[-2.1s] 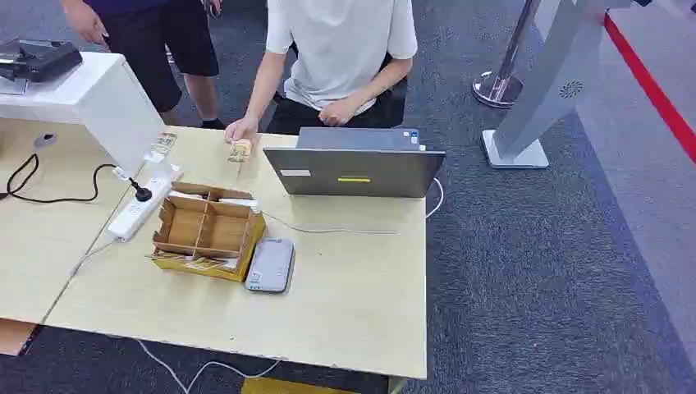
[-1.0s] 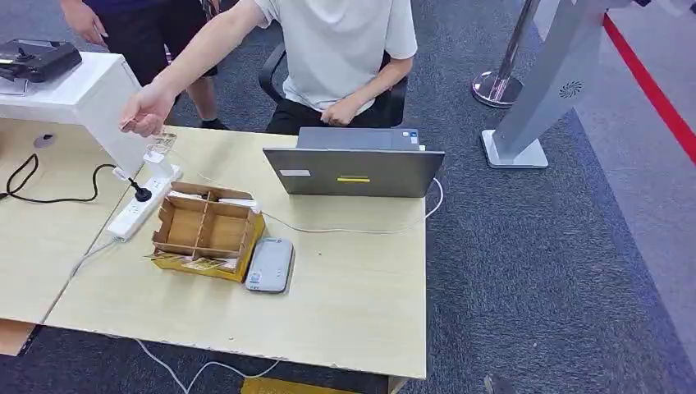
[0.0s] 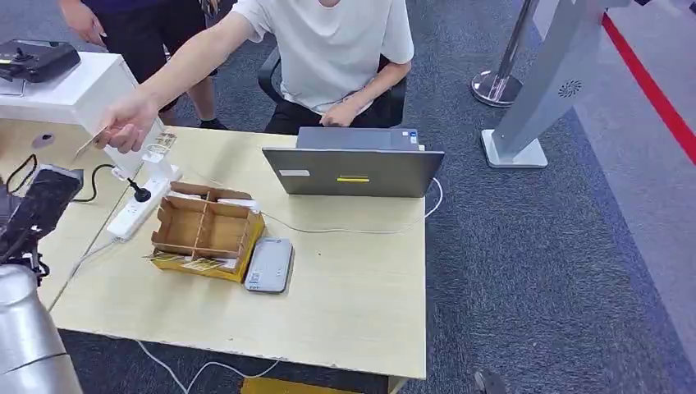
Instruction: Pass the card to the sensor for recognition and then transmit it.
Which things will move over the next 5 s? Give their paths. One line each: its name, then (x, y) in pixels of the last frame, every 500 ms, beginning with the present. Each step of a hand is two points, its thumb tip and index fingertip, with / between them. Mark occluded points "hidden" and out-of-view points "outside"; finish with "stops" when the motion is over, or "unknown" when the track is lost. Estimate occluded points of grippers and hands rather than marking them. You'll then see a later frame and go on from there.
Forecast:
tan printed card: (88, 144) (144, 142) (154, 136) (169, 144) (223, 170) (257, 194) (264, 215) (271, 236) (273, 250) (268, 255) (268, 258)
left robot hand: (41, 207)/(0, 169) (115, 173)/(84, 105) (149, 142)/(144, 128) (174, 148)/(172, 135) (221, 175)/(223, 162) (254, 200)/(258, 186) (265, 220)/(269, 206) (276, 240)/(280, 226) (279, 254)/(283, 239) (271, 259)/(274, 244) (268, 262)/(272, 248)
left hand of seated person: (100, 131)/(97, 146) (135, 139)/(129, 145) (168, 136)/(166, 145) (235, 151)/(228, 156) stops
left hand of standing person: (106, 35)/(106, 47) (106, 35)/(104, 47) (106, 35)/(104, 47) (106, 35)/(105, 47) (106, 36)/(105, 48) (108, 36)/(106, 48) (110, 36)/(108, 48) (113, 37)/(109, 49) (117, 36)/(113, 49) (125, 33)/(120, 47) (126, 32)/(123, 46)

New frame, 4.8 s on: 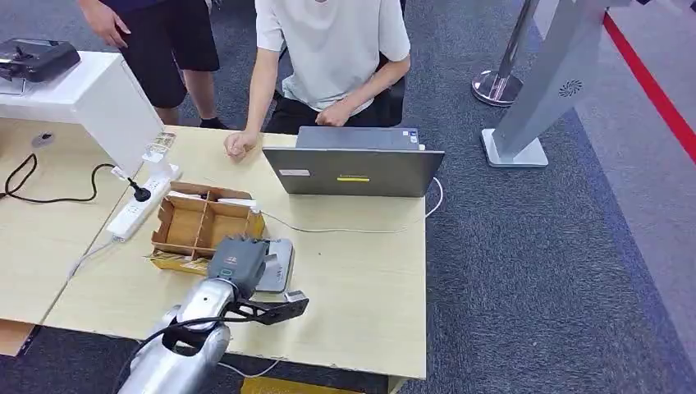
tan printed card: (264, 258) (273, 257) (221, 140) (187, 116) (207, 127) (234, 143) (247, 149) (246, 148) (250, 152) stops
left robot hand: (265, 261)/(269, 247) (272, 262)/(276, 248) (215, 147)/(212, 134) (184, 131)/(179, 95) (200, 161)/(195, 101) (239, 235)/(235, 165) (219, 287)/(213, 219) (191, 292)/(184, 225) (183, 280)/(171, 216) (184, 278)/(172, 216) (192, 281)/(183, 219)
left hand of seated person: (235, 151)/(228, 155) (235, 151)/(228, 155) (223, 135)/(221, 146) (186, 112)/(181, 123) (205, 124)/(196, 129) (240, 144)/(223, 139) (241, 145)/(225, 140) (242, 145)/(226, 140) (242, 146)/(232, 145) (241, 146)/(235, 149) (241, 146)/(236, 150)
left hand of standing person: (129, 32)/(125, 47) (122, 33)/(120, 46) (120, 34)/(119, 48) (118, 33)/(116, 47) (117, 33)/(115, 46) (116, 33)/(114, 46) (115, 32)/(113, 45) (111, 24)/(109, 39) (99, 25)/(99, 37) stops

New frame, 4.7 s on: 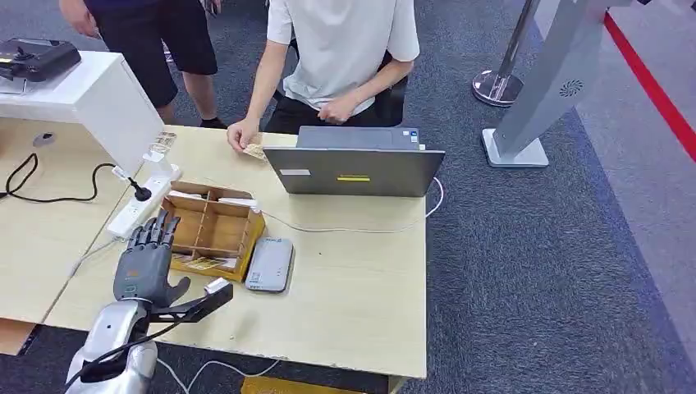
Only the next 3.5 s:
tan printed card: (202, 263) (202, 263) (202, 262) (201, 260) (197, 248) (184, 198) (171, 149) (161, 109)
left robot hand: (187, 280)/(177, 218) (195, 281)/(187, 220) (199, 277)/(193, 230) (196, 264)/(193, 251) (191, 254)/(188, 242) (178, 208)/(173, 187) (164, 163)/(157, 132) (153, 126)/(145, 88)
left hand of seated person: (241, 146)/(236, 150) (241, 146)/(237, 150) (242, 146)/(237, 151) (242, 148)/(237, 151) (242, 148)/(237, 151) (214, 132)/(213, 137) (186, 117)/(188, 123) (163, 104)/(169, 112)

